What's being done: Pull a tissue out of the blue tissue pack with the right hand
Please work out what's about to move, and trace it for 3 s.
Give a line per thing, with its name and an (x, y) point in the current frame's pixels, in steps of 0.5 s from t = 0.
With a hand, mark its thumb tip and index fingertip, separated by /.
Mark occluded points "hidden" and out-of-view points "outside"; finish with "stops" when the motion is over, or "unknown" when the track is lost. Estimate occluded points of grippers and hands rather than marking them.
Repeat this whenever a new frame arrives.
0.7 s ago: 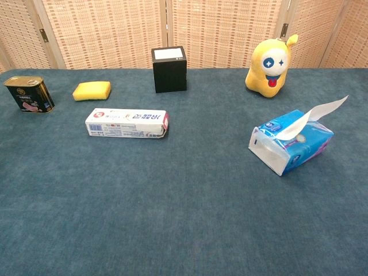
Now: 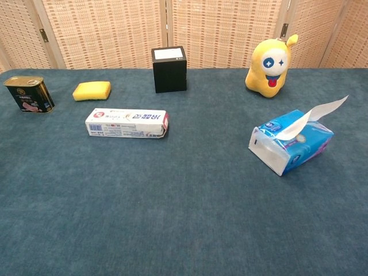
white tissue: (309, 117) (309, 117) (309, 118) (315, 110) (325, 121) (331, 152) (333, 164)
right robot hand: outside (329, 133)/(312, 94) (313, 123)/(312, 110) (335, 96)/(338, 90) outside outside outside

